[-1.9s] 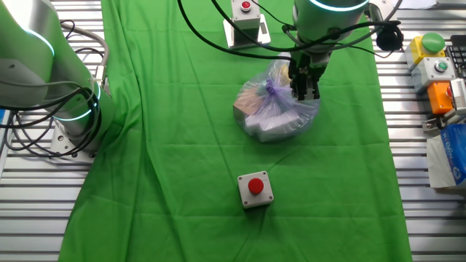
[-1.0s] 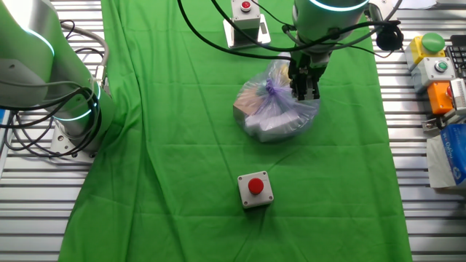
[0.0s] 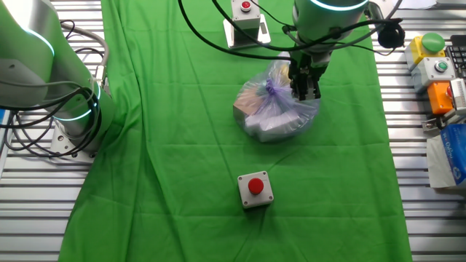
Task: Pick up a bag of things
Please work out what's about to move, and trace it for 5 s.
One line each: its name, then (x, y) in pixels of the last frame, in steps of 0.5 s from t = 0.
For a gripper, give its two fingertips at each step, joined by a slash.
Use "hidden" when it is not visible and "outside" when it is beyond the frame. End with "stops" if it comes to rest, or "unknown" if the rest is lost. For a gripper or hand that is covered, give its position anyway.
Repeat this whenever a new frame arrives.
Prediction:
gripper: (297, 94)/(297, 94) (297, 94)/(297, 94) (297, 94)/(297, 94) (297, 94)/(297, 94) (297, 94)/(297, 94) (296, 94)/(296, 94) (297, 94)/(297, 94) (296, 94)/(296, 94) (297, 94)/(297, 94) (293, 90)/(293, 90) (284, 77)/(284, 77)

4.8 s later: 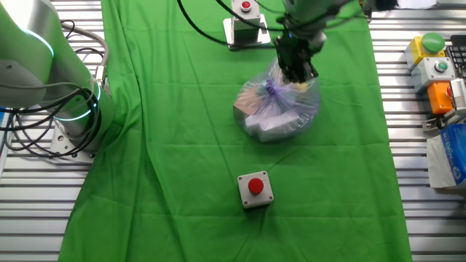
gripper: (287, 79)/(287, 79) (275, 75)/(275, 75) (275, 74)/(277, 76) (272, 69)/(279, 81) stops

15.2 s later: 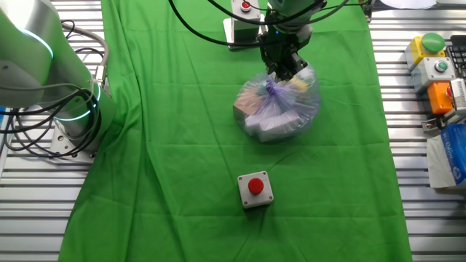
gripper: (272, 73)/(278, 79) (272, 73)/(278, 79) (272, 73)/(278, 79) (272, 73)/(278, 79) (271, 72)/(276, 78) (262, 65)/(270, 74) (260, 63)/(270, 74) (261, 64)/(271, 75) (265, 68)/(276, 79) (268, 71)/(279, 82) (267, 73)/(278, 83)

